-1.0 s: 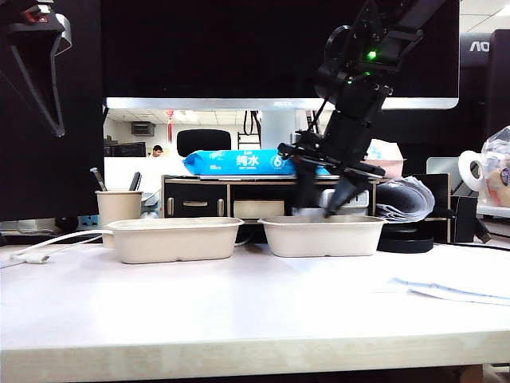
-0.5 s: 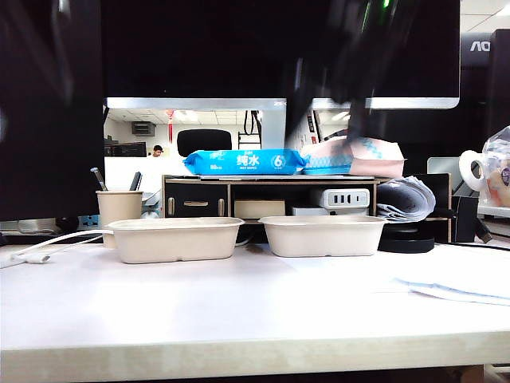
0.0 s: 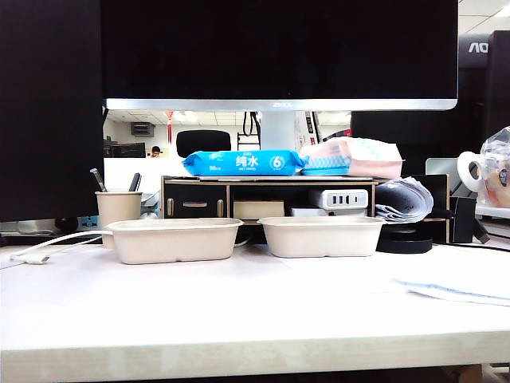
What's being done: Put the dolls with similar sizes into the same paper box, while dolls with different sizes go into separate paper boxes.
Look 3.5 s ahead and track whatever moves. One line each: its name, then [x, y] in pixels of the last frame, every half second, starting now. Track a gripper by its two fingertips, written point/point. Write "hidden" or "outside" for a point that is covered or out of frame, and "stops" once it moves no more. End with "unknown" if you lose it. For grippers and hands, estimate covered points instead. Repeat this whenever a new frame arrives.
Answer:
robot's right gripper: outside outside outside [501, 19]/outside outside outside outside outside

